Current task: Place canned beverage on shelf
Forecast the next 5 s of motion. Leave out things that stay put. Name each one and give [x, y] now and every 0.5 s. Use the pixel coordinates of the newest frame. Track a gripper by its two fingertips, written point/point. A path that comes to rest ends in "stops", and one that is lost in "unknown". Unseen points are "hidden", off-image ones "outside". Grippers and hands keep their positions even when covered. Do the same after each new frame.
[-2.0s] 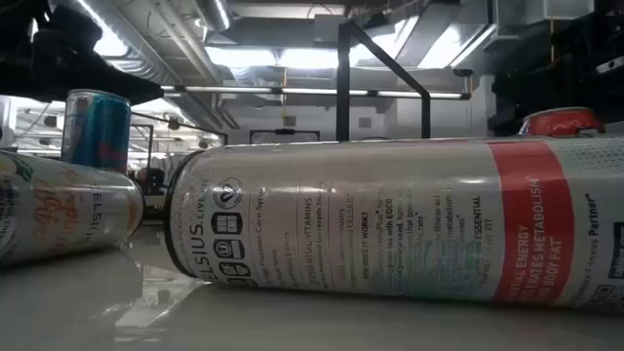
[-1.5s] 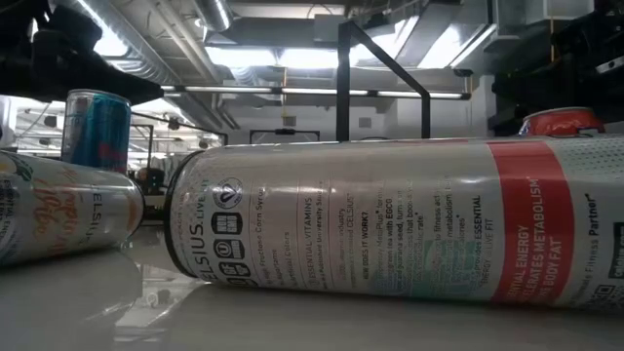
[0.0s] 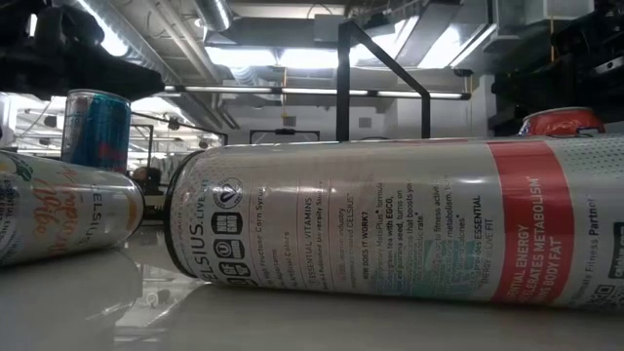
robot's left gripper: [166, 88]/[162, 80] [168, 96]/[160, 72] [170, 43]/[154, 6] [197, 7]/outside [210, 34]/outside [163, 40]/[189, 5] [150, 38]/[181, 2] [136, 52]/[173, 17] [90, 73]/[130, 50] [84, 90]/[124, 74] [86, 99]/[126, 87]

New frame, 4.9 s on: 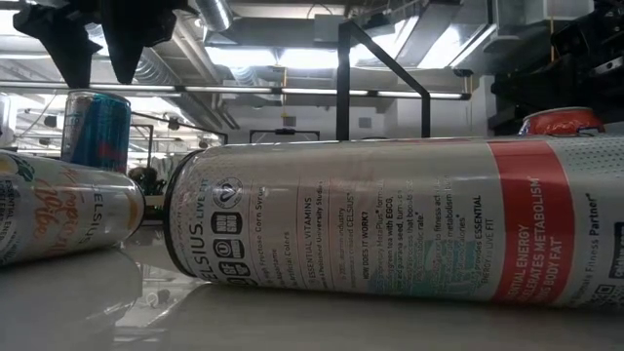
slim blue and silver can: [95, 158] [95, 158] [93, 157] [94, 157] [95, 156] [105, 149] [150, 115] [195, 81] [191, 107] [193, 124] [177, 128]
robot's left gripper: [84, 99]/[125, 86] [93, 101]/[133, 89] [87, 118]/[130, 108] [90, 128]/[129, 119] [87, 149]/[115, 146] [92, 146]/[111, 144] [137, 96]/[155, 84] [191, 74]/[204, 63] [190, 101]/[198, 93] [196, 120]/[202, 114] [174, 120]/[180, 115]

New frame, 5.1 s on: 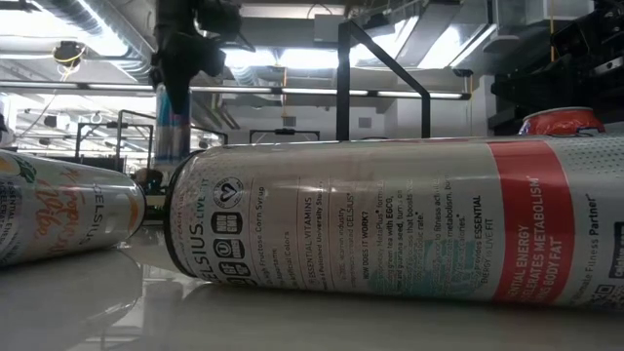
slim blue and silver can: [173, 128] [169, 147] [165, 152] stops
robot's left gripper: [172, 120]/[178, 114] [164, 143]/[170, 138] [166, 145]/[173, 142] [166, 146]/[174, 142] [166, 146]/[174, 142] [163, 145]/[175, 140] [180, 123]/[195, 117] [173, 116]/[191, 110] [165, 115]/[191, 110] [164, 113]/[190, 109] [155, 111]/[185, 109]

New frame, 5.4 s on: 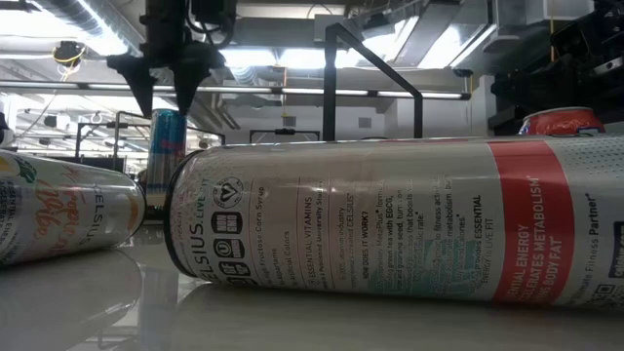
robot's left gripper: [151, 119]/[183, 118] [161, 123]/[194, 122] [164, 126]/[191, 126] [169, 126]/[186, 126] [171, 129]/[180, 126] [171, 130]/[178, 126] [172, 130]/[178, 127] [170, 132]/[179, 128] [170, 131]/[179, 127] [170, 131]/[180, 127] [189, 106]/[200, 99]
robot's right gripper: [493, 90]/[493, 90] [493, 91]/[493, 91] [493, 91]/[493, 91] [493, 91]/[493, 91] [493, 91]/[493, 91] [493, 90]/[493, 90] [493, 90]/[493, 90] [493, 89]/[493, 89] [490, 84]/[489, 85] [491, 81]/[480, 93] [493, 71]/[479, 85]

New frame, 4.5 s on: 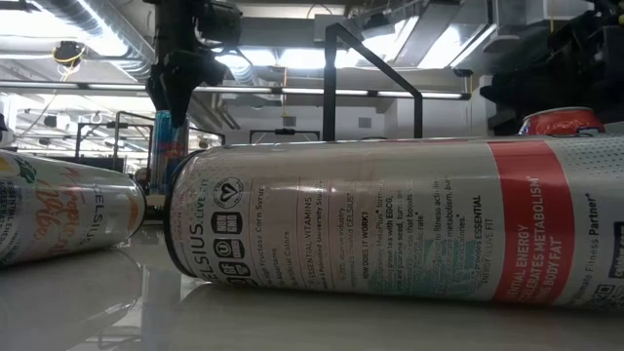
robot's left gripper: [170, 131]/[180, 127] [189, 106]/[200, 99] [253, 65]/[265, 53] [275, 48]/[287, 33] stops
robot's right gripper: [491, 81]/[480, 93] [493, 71]/[479, 85] [504, 34]/[494, 54] [509, 76]/[506, 95] [534, 141]/[538, 153] [544, 172]/[550, 181] [536, 193]/[543, 198] [539, 208]/[546, 211] [540, 209]/[547, 212] [541, 209]/[548, 212] [546, 207]/[556, 214]

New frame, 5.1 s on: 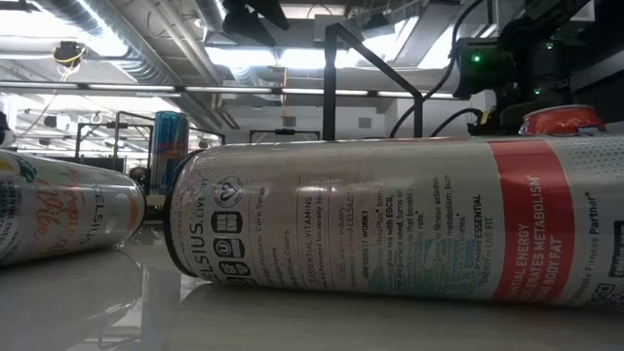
red-orange soda can: [567, 168] [567, 167] [567, 167] [565, 167] [563, 167] [561, 167] [560, 167] [557, 167] [540, 169] stops
robot's right gripper: [545, 207]/[555, 214] [544, 207]/[554, 214] [548, 205]/[560, 214] [525, 205]/[549, 214] [524, 204]/[547, 212] [538, 171]/[559, 182] [570, 165]/[591, 177] [595, 199]/[613, 199] [603, 232]/[617, 220] [612, 231]/[621, 223] outside

